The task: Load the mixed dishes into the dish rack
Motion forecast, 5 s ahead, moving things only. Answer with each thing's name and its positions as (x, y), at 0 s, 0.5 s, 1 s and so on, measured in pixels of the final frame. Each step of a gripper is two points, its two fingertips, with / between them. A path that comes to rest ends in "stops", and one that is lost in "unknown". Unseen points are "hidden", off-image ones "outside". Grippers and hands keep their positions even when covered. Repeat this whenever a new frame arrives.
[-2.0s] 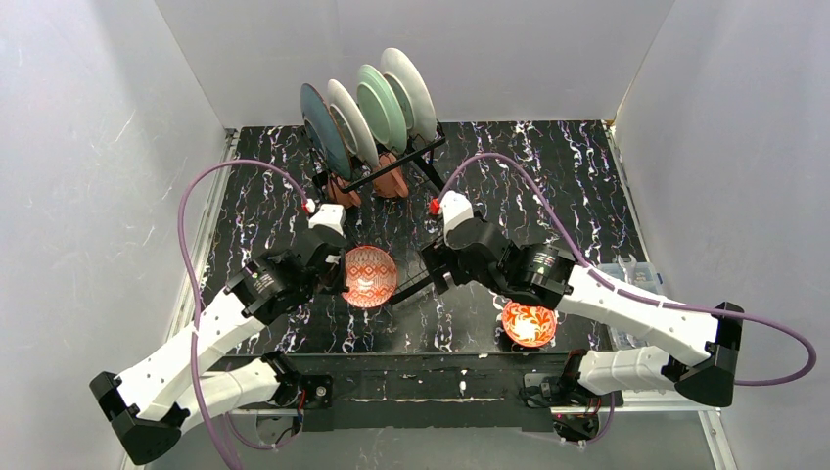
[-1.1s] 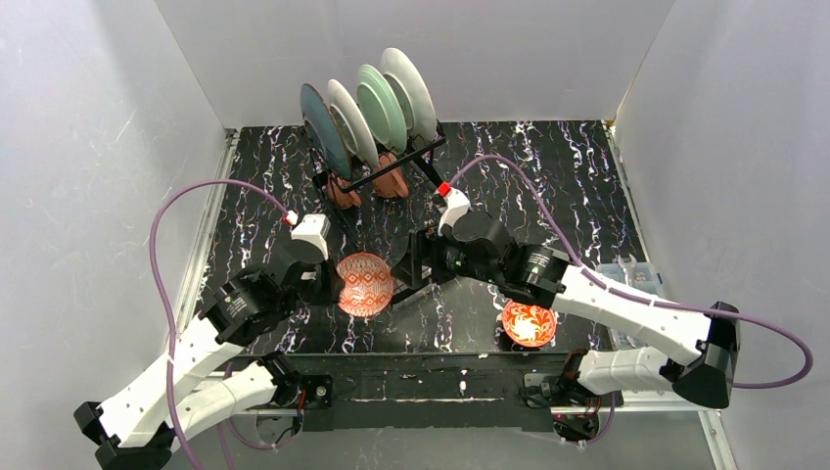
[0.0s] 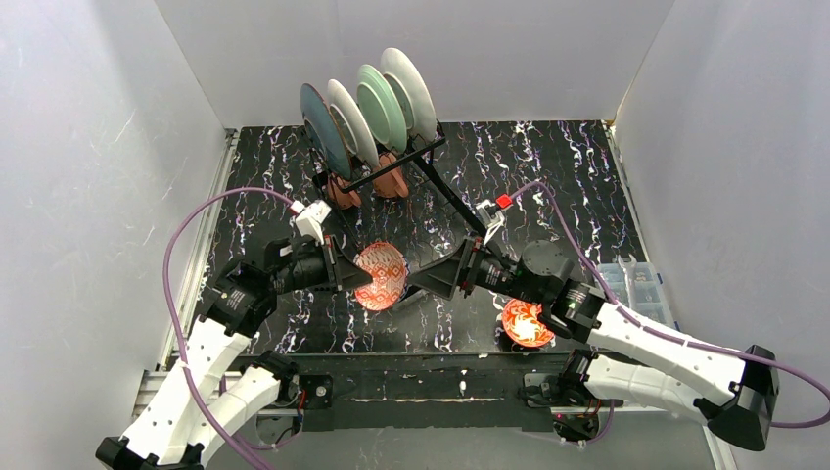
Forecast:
red and blue patterned bowl: (381, 275) (384, 269) (384, 269) (384, 269) (379, 271) (378, 272) (380, 270) (390, 254) (413, 232) (432, 221) (445, 218)
robot's left gripper: (370, 276)/(371, 276) (374, 270)/(375, 270) (374, 270)/(375, 269) (374, 270)/(375, 269) (369, 272)/(370, 272) (367, 272)/(369, 272) (367, 272)/(368, 272) (357, 274)/(370, 272) (343, 274)/(360, 273) (345, 287)/(359, 287) (350, 296)/(363, 298)
robot's right gripper: (408, 274)/(420, 267) (407, 275)/(415, 270) (405, 272)/(409, 269) (402, 272)/(405, 269) (395, 274)/(400, 273) (392, 274)/(398, 273) (392, 272)/(398, 272) (393, 270)/(404, 267) (395, 248)/(414, 241) (421, 225)/(445, 217) (437, 222)/(458, 213)

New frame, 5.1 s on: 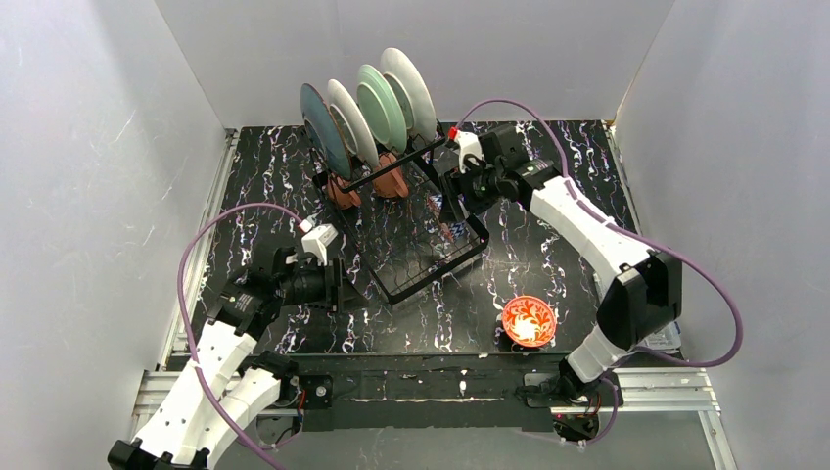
red and blue patterned bowl: (447, 217) (448, 224) (447, 230) stops
robot's right gripper: (441, 218)/(461, 207) (444, 220)/(462, 208) (443, 227)/(460, 216) (440, 229)/(456, 219) (438, 230)/(453, 220) (437, 230)/(453, 220) (438, 233)/(460, 220) (440, 226)/(463, 213) (446, 218)/(472, 206) (458, 218)/(487, 210) (480, 225)/(512, 222)

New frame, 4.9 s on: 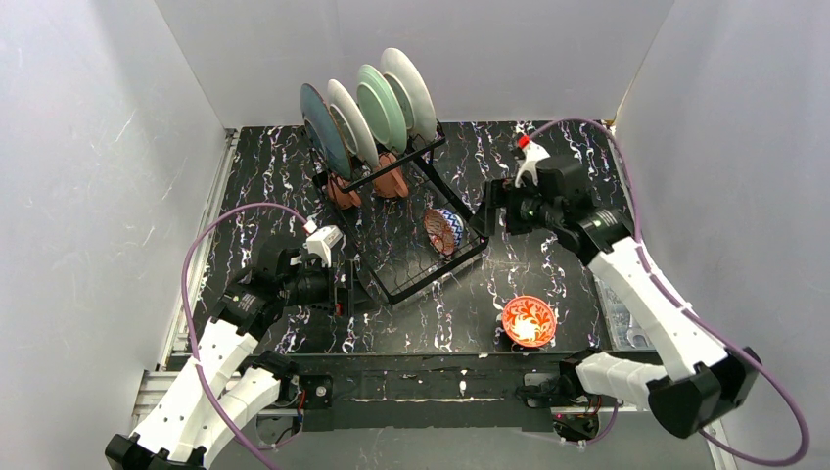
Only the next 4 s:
orange floral bowl: (529, 321) (529, 321) (529, 321) (529, 321) (529, 321) (531, 322) (533, 323) (520, 320) (500, 316)
robot's right gripper: (471, 221)/(503, 216) (491, 250)/(523, 249) (507, 292)/(535, 293) (495, 316)/(523, 312) (490, 323)/(513, 319) (498, 329)/(509, 327) (508, 326)/(508, 326) (497, 323)/(497, 323) (471, 323)/(471, 323)

